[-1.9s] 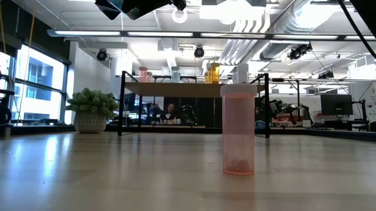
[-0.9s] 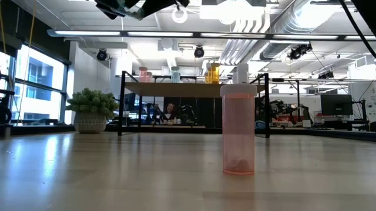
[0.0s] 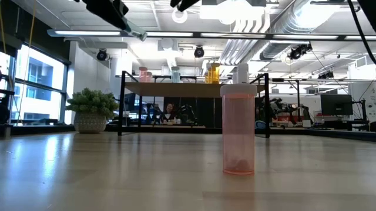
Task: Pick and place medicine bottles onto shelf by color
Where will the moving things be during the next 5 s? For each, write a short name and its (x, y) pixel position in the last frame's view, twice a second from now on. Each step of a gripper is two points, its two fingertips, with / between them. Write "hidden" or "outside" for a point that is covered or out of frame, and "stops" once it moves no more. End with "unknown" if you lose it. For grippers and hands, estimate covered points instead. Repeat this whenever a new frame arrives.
translucent teal medicine bottle: (134, 30) (133, 29) (133, 27) (135, 25) (137, 22) (140, 21) (141, 21) (142, 20) (146, 17) (149, 12) (151, 4)
robot's left gripper: (130, 32)/(126, 30) (120, 35)/(117, 33) (122, 30)/(120, 25) (131, 25)/(129, 20) (136, 22)/(134, 17) (138, 20)/(136, 15) (140, 19)/(138, 14) (140, 20)/(138, 16) (142, 19)/(140, 15) (149, 11)/(148, 6) (154, 6)/(153, 1)
robot's right gripper: (173, 8)/(181, 12) (177, 19)/(181, 25) (160, 2)/(159, 12) (149, 3)/(149, 13) (147, 11)/(147, 21) (146, 10)/(147, 21) (147, 18)/(149, 26) (159, 19)/(161, 26) (160, 16)/(162, 23) (156, 11)/(159, 18) (156, 11)/(158, 17)

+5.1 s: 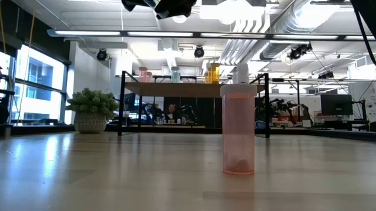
robot's left gripper: (154, 5)/(153, 1) (154, 5)/(153, 1) (154, 8)/(152, 1) outside outside outside outside outside outside outside outside
robot's right gripper: (156, 11)/(158, 17) (157, 13)/(158, 16) (163, 8)/(164, 11) outside outside outside outside outside outside outside outside

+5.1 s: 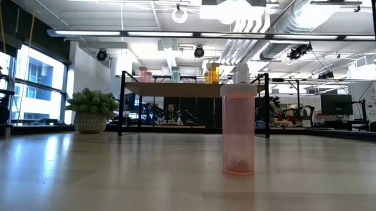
translucent teal medicine bottle: hidden hidden hidden (182, 13) (183, 13) (187, 11) (189, 10) (189, 9) (190, 13) (191, 17) (184, 37)
robot's left gripper: outside outside outside (181, 8)/(181, 5) (190, 20)/(191, 18) (194, 12)/(194, 10) (195, 10)/(196, 7) (195, 9)/(196, 6) (188, 16)/(192, 11) (169, 14)/(171, 8) (155, 27)/(157, 19)
robot's right gripper: outside outside outside outside outside/(192, 6) outside/(190, 5) outside/(190, 3) outside/(190, 2) (192, 3)/(192, 7) (192, 8)/(193, 12) (183, 31)/(184, 34)

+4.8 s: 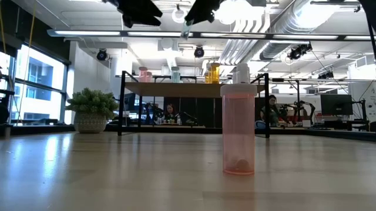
translucent teal medicine bottle: (187, 28) (179, 52) (173, 67) (176, 72) stops
robot's left gripper: (160, 24)/(162, 17) (151, 37)/(153, 30) (150, 48)/(151, 41) (150, 48)/(151, 41) (150, 48)/(151, 41) (150, 48)/(151, 41) (150, 48)/(151, 41) (150, 49)/(151, 41) (150, 49)/(151, 42) (149, 50)/(150, 43) (148, 52)/(149, 45)
robot's right gripper: (186, 21)/(187, 24) (178, 45)/(179, 48) (171, 61)/(172, 63) (174, 66)/(175, 68) (173, 66)/(174, 69) (172, 66)/(174, 69) (171, 65)/(174, 68) (171, 65)/(174, 68) (172, 63)/(175, 66) (179, 44)/(181, 49) (205, 38)/(202, 45)

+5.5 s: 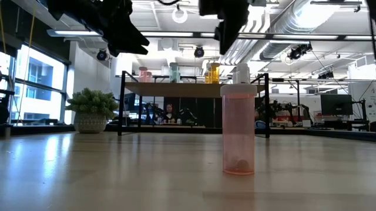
robot's left gripper: (147, 53)/(149, 46) (147, 53)/(149, 46) (147, 53)/(149, 46) (145, 55)/(148, 48) (145, 56)/(147, 49) (145, 56)/(147, 49) (145, 56)/(147, 49) (145, 56)/(147, 49) (145, 55)/(147, 48) (146, 53)/(147, 44) (143, 47)/(140, 35)
robot's right gripper: (226, 47)/(223, 54) (227, 31)/(231, 36) (221, 46)/(228, 51) (226, 58)/(234, 63) (227, 58)/(234, 63) (229, 59)/(237, 64) (234, 61)/(241, 65) (237, 63)/(245, 66) (234, 48)/(238, 53) (247, 55)/(247, 60) (265, 53)/(262, 66)

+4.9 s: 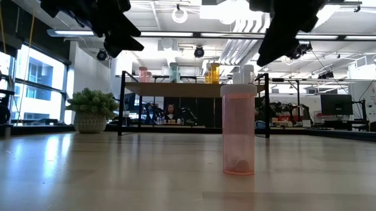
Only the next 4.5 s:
pink medicine bottle with white cap: (239, 129) (239, 129) (239, 129) (239, 129) (238, 129) (238, 129) (238, 129) (236, 128) (227, 121) (156, 105)
robot's left gripper: (144, 49)/(142, 38) (138, 39)/(132, 22) (127, 29)/(117, 6) (123, 25)/(112, 1) (123, 25)/(111, 1) (123, 25)/(111, 1) (123, 26)/(112, 1) (123, 26)/(112, 1) (123, 26)/(112, 1) (124, 35)/(112, 15)
robot's right gripper: (261, 56)/(259, 66) (295, 21)/(283, 43) (339, 41)/(309, 69) (293, 110)/(271, 121) (268, 134)/(262, 140) (256, 130)/(253, 135) (246, 152)/(244, 151) (232, 150)/(233, 150) (221, 139)/(223, 141) (150, 114)/(157, 121)

